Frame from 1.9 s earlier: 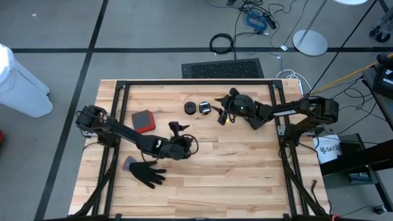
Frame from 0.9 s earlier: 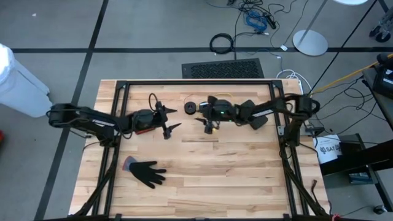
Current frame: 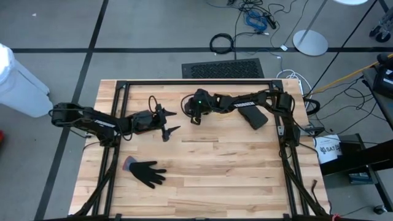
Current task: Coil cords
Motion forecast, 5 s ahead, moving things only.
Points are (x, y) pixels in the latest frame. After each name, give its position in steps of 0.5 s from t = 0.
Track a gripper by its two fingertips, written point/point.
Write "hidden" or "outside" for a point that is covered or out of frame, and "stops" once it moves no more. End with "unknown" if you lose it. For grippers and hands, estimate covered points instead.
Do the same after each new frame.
black spool of red wire: (190, 108) (190, 108) (192, 109) (196, 110) (200, 112) (201, 115) (199, 118) (197, 120) (196, 122) (195, 123) (196, 125)
thin red wire: (187, 97) hidden hidden hidden hidden (191, 121) (188, 123) (190, 125) (190, 126) (190, 127) (191, 130)
robot's left gripper: (178, 115)/(180, 127) (178, 117)/(181, 129) (177, 118)/(180, 130) (177, 118)/(180, 130) (177, 118)/(180, 130) (177, 118)/(180, 130) (177, 118)/(180, 130) (177, 118)/(180, 130) (179, 118)/(182, 130) (191, 120)/(193, 132) (196, 124)/(196, 131)
robot's right gripper: (188, 111)/(189, 105) (189, 112)/(190, 107) (191, 112)/(192, 110) (198, 117)/(198, 115) (198, 115)/(199, 115) (202, 115)/(202, 114) (200, 115)/(200, 115) (201, 119)/(201, 119) (199, 120)/(199, 120) stops

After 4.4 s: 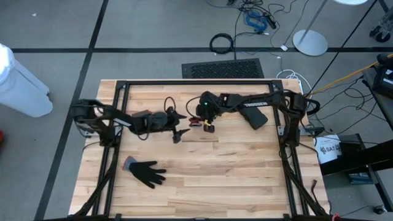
black spool of red wire: (195, 122) (196, 125) (196, 125) (198, 125) (198, 126) (198, 126) (198, 127) (198, 127) (198, 127) (200, 124) (204, 122)
robot's left gripper: (188, 118)/(191, 130) (196, 122)/(197, 132) (197, 125)/(197, 131) (199, 124)/(199, 130) (199, 125)/(199, 131) (200, 124)/(199, 130) (201, 124)/(200, 130) (201, 126)/(200, 133) (201, 124)/(200, 131) (201, 116)/(201, 128) (200, 114)/(201, 123)
robot's right gripper: (199, 120)/(199, 120) (200, 123)/(200, 123) (201, 123)/(201, 123) (203, 120)/(202, 119) (212, 120)/(212, 115) (213, 121)/(212, 116) (208, 126)/(207, 121) (199, 123)/(198, 119) (199, 121)/(199, 121) (200, 118)/(200, 118) (204, 117)/(204, 117)

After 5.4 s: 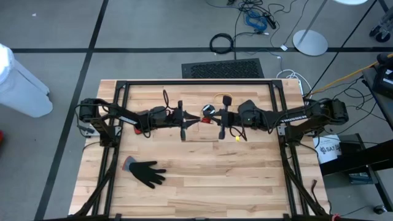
black spool of red wire: (206, 120) (209, 115) (210, 103) (218, 105) (229, 104) (230, 98) (232, 93) (233, 92) (227, 97) (224, 98) (223, 98)
thin red wire: (198, 125) (198, 122) (204, 125) (200, 112) (204, 112) (206, 114) (207, 117) (208, 123) (206, 126) stops
robot's left gripper: (200, 118)/(201, 120) (200, 117)/(200, 117) (204, 126)/(204, 126) (195, 111)/(195, 111) (195, 114)/(195, 114) (196, 139)/(196, 139) (194, 130)/(195, 130) (191, 119)/(193, 130) (203, 101)/(207, 111) (211, 101)/(215, 109) (212, 99)/(215, 105)
robot's right gripper: (205, 115)/(205, 115) (210, 112)/(210, 112) (210, 97)/(210, 97) (218, 100)/(218, 100) (227, 99)/(227, 99) (229, 91)/(229, 91) (232, 85)/(232, 85) (235, 85)/(235, 85) (229, 91)/(229, 91) (225, 91)/(225, 91) (225, 91)/(225, 91)

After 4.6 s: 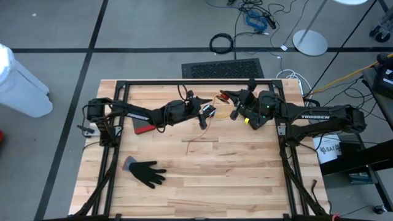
black spool of red wire: (223, 98) (223, 98) (223, 98) (225, 98) (225, 98) (224, 97) (226, 97) (227, 95) (228, 94) (230, 92) (230, 91)
robot's left gripper: (212, 101)/(216, 109) (213, 99)/(215, 104) (217, 100)/(218, 104) (216, 99)/(216, 99) (221, 114)/(221, 114) (208, 103)/(208, 103) (214, 108)/(214, 108) (212, 125)/(212, 125) (202, 98)/(202, 98) (203, 108)/(203, 108) (205, 134)/(205, 134)
robot's right gripper: (225, 91)/(225, 91) (225, 91)/(225, 91) (225, 92)/(225, 92) (225, 93)/(225, 93) (226, 92)/(226, 92) (226, 91)/(226, 91) (227, 90)/(227, 90) (228, 89)/(228, 89) (228, 90)/(228, 90) (231, 86)/(231, 86) (231, 85)/(231, 85)

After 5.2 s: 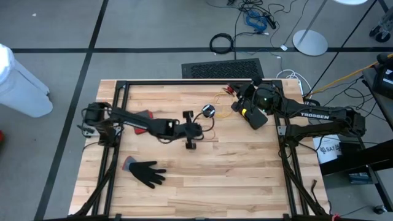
robot's left gripper: (200, 127)/(200, 127) (202, 114)/(204, 123) (213, 103)/(216, 113) (216, 96)/(221, 105) (219, 95)/(222, 101) (219, 96)/(219, 96) (224, 112)/(224, 112) (216, 108)/(216, 108) (212, 95)/(212, 95) (217, 106)/(217, 106) (213, 111)/(213, 111)
robot's right gripper: (231, 84)/(231, 84) (232, 84)/(232, 84) (233, 86)/(233, 86) (231, 90)/(231, 90) (228, 92)/(228, 92) (229, 92)/(229, 92) (230, 88)/(230, 88) (228, 88)/(228, 88) (230, 93)/(230, 93) (235, 92)/(235, 92) (226, 88)/(226, 88)

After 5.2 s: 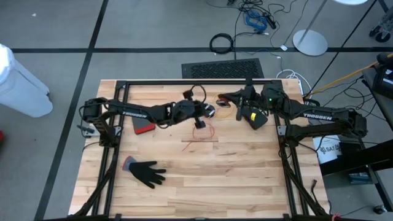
black spool of red wire: (223, 101) (235, 99) (234, 94) (224, 98) (225, 97) (226, 96) (227, 96) (226, 96) (225, 96) stops
robot's left gripper: (207, 104)/(207, 104) (203, 92)/(203, 92) (206, 113)/(206, 113) (194, 107)/(195, 108) (204, 107)/(206, 119) (193, 109)/(195, 121) (198, 122)/(197, 134) (216, 102)/(219, 114) (223, 104)/(225, 113) (223, 105)/(224, 111) (224, 108)/(224, 108)
robot's right gripper: (224, 94)/(224, 94) (233, 95)/(233, 95) (234, 81)/(234, 81) (225, 91)/(225, 91) (226, 89)/(226, 89) (227, 89)/(227, 89) (228, 90)/(228, 90) (227, 89)/(227, 89) (227, 90)/(227, 90) (225, 89)/(225, 89) (223, 90)/(223, 90)

